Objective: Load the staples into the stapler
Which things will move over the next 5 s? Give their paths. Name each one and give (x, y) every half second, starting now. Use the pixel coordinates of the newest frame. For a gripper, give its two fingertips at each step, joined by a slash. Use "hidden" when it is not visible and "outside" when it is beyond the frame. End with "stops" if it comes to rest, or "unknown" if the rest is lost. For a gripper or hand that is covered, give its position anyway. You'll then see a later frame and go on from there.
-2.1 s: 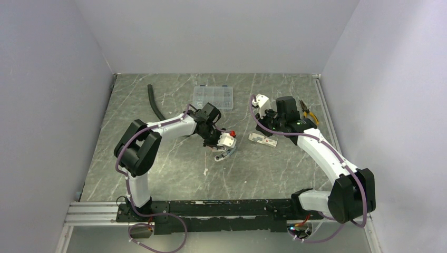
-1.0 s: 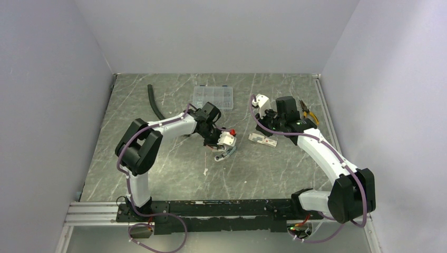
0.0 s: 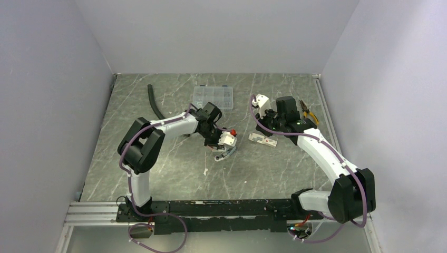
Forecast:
robot's left gripper: (222, 146)/(221, 148) (221, 146)/(221, 148) (220, 147)/(219, 148) (221, 144)/(221, 146) (221, 147)/(220, 148) (221, 147)/(220, 148) (221, 146)/(220, 149) (222, 145)/(220, 148) (222, 140)/(221, 144) (214, 118)/(215, 123) (196, 112)/(199, 116)
robot's right gripper: (257, 128)/(257, 127) (257, 128)/(257, 127) (257, 128)/(258, 127) (257, 128)/(257, 127) (257, 128)/(257, 127) (257, 128)/(257, 127) (257, 128)/(257, 128) (257, 129)/(257, 128) (257, 128)/(258, 128) (248, 137)/(249, 136) (243, 134)/(243, 133)

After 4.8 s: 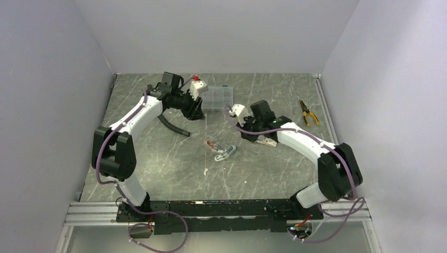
robot's left gripper: (202, 114)/(205, 118) (188, 110)/(192, 113) stops
robot's right gripper: (242, 137)/(243, 136) (248, 131)/(248, 130) (246, 129)/(247, 126) (245, 130)/(246, 127) (244, 131)/(246, 129) (243, 134)/(245, 132) (244, 137)/(246, 134) (244, 137)/(247, 131) stops

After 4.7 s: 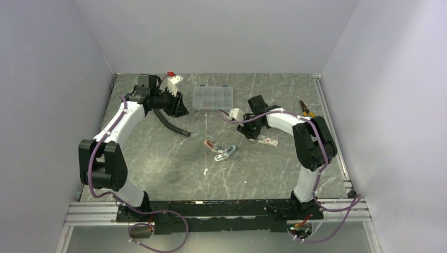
robot's left gripper: (186, 110)/(189, 113) (186, 110)/(189, 113) (186, 110)/(189, 113) (184, 112)/(189, 117) (180, 109)/(189, 119) stops

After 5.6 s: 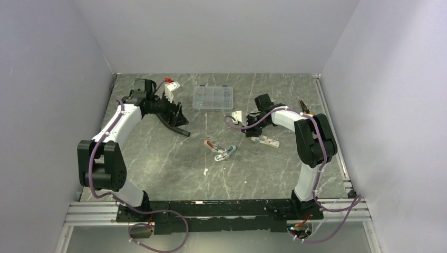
robot's right gripper: (247, 137)/(247, 133) (247, 137)/(247, 134) (247, 136)/(247, 134) (248, 136)/(248, 135) (249, 135)/(249, 134) (248, 136)/(248, 135) (251, 159)/(251, 157) stops

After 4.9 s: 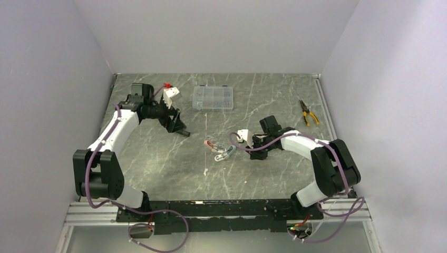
pink stapler: (215, 147) (215, 147) (215, 147) (215, 147) (215, 147) (215, 147) (215, 147) (215, 147) (213, 150) (210, 160) (212, 171)
robot's left gripper: (178, 114)/(186, 127) (178, 114)/(186, 126) (176, 111)/(186, 123) (176, 109)/(186, 120) (174, 105)/(185, 115) (190, 118)/(198, 127) (207, 132)/(206, 147) (211, 139)/(209, 149) (206, 143)/(205, 147) (197, 155)/(197, 159) (205, 167)/(205, 171)
robot's right gripper: (251, 158)/(251, 156) (251, 158)/(251, 156) (251, 150)/(251, 148) (248, 140)/(248, 138) (248, 138)/(249, 136) (248, 134)/(249, 132) (249, 138)/(250, 136) (249, 139)/(250, 137) (249, 139)/(250, 137) (250, 141)/(251, 139) (249, 143)/(250, 142)

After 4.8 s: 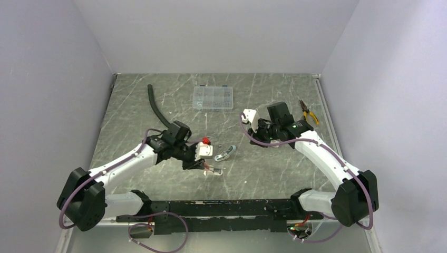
robot's left gripper: (204, 163)/(204, 167) (206, 168)/(206, 172) (204, 158)/(204, 178) (198, 146)/(201, 164) (193, 132)/(199, 148) (190, 128)/(198, 141) stops
robot's right gripper: (251, 142)/(251, 140) (248, 143)/(249, 141) (244, 147)/(244, 146) (238, 153)/(238, 153) (238, 141)/(238, 140) (233, 139)/(235, 137) (234, 146)/(238, 141) (236, 144)/(238, 142) (236, 142)/(236, 141) (242, 136)/(244, 134) (259, 135)/(261, 132)

